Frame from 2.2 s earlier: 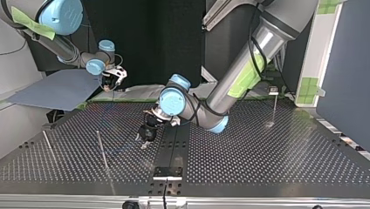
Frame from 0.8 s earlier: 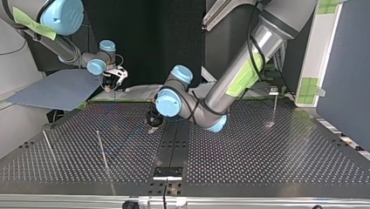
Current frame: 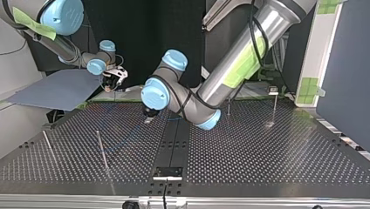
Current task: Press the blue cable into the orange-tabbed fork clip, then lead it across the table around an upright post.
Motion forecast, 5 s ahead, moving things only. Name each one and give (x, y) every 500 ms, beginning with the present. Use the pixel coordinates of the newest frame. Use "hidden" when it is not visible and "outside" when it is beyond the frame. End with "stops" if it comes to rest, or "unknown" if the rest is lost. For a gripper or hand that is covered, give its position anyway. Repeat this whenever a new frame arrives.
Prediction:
robot's left gripper: (147, 117) (149, 116) (135, 116) (123, 120) (119, 120) (120, 121) (130, 124) (142, 126) (146, 127) (148, 121) (145, 117)

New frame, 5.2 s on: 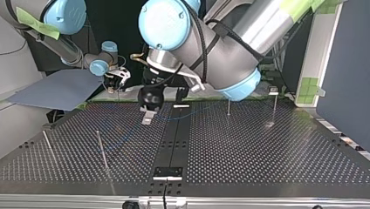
robot's left gripper: (145, 116) (150, 110) (157, 99) (165, 93) (173, 86) (180, 80) (183, 71) (189, 64) (196, 56) (202, 47) (208, 38)

